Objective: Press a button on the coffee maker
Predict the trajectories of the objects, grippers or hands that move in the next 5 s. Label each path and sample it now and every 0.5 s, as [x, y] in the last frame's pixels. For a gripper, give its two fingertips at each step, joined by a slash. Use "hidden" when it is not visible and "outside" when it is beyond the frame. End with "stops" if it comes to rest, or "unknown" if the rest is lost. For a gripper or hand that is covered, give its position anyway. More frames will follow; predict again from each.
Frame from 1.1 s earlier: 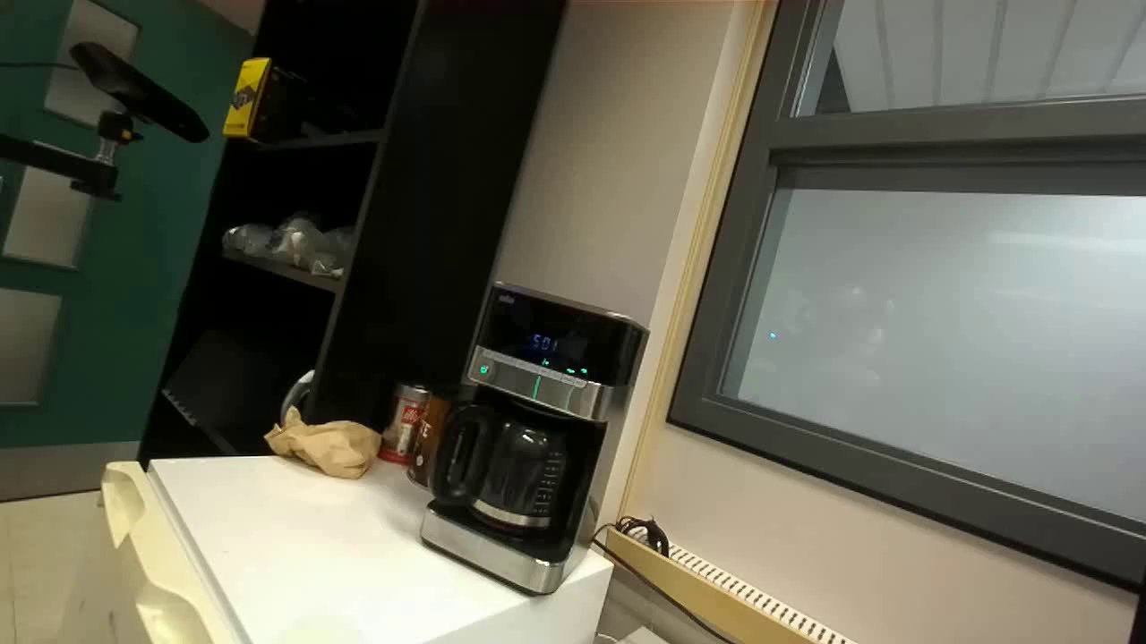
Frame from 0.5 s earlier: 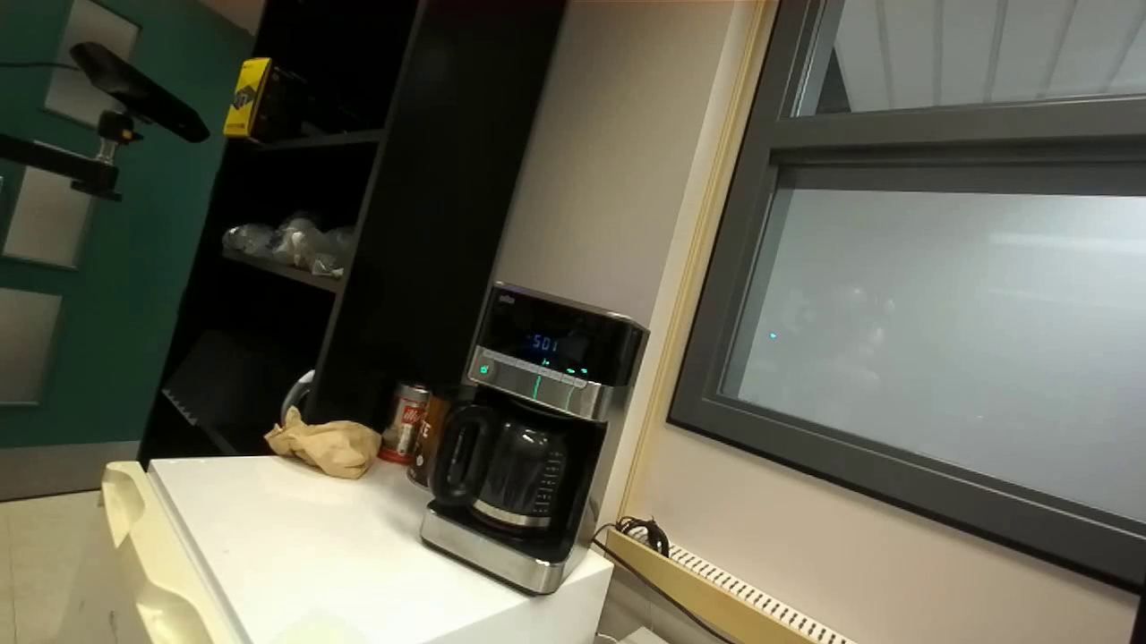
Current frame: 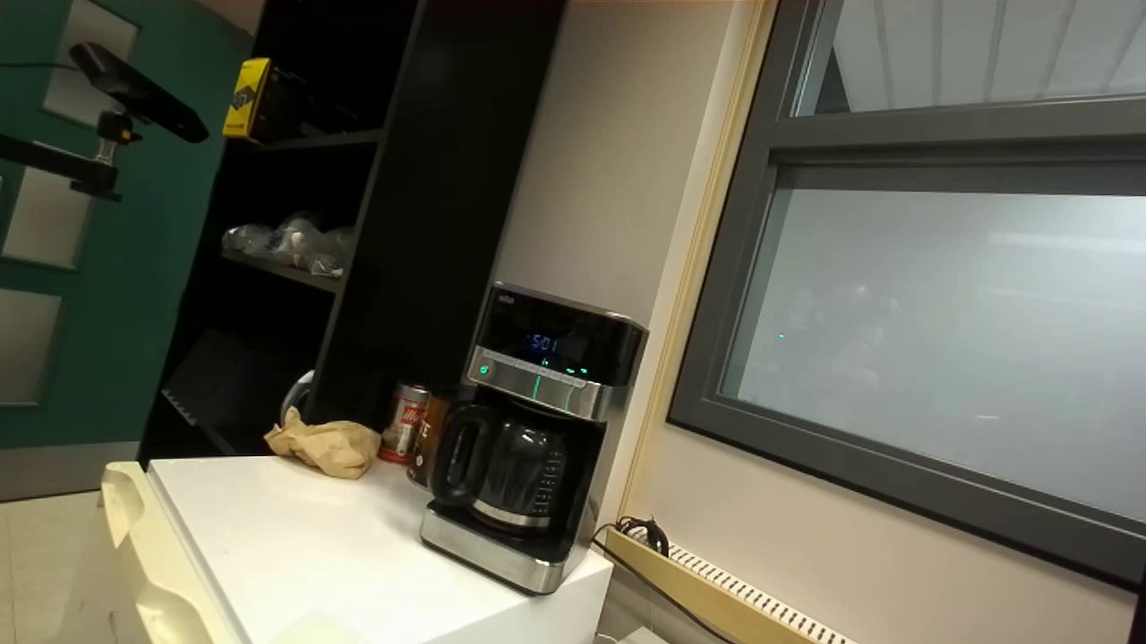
gripper: outside [123, 152]/outside [370, 216]/[234, 229] [467, 273]/[427, 288] [533, 291]/[532, 291] [561, 337]/[560, 338] [551, 378]/[550, 379] [552, 393]/[551, 394] [555, 388]/[554, 388] stops

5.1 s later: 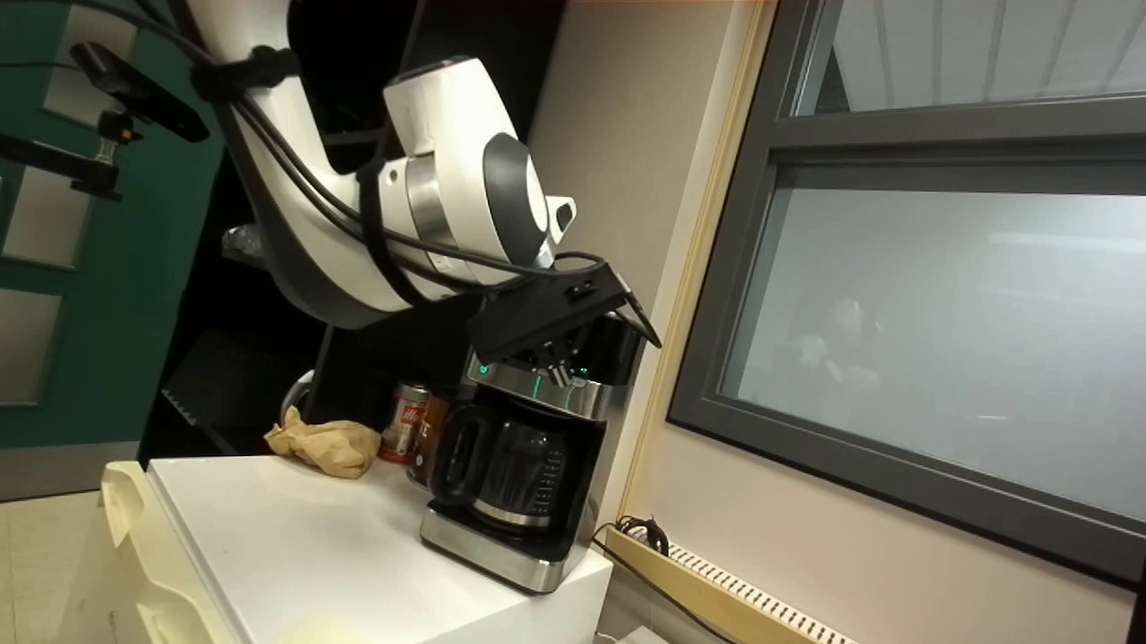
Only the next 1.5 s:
gripper: [561, 381]/[560, 381] [562, 383]/[561, 383] [558, 385]/[558, 386] [516, 369]/[515, 370]

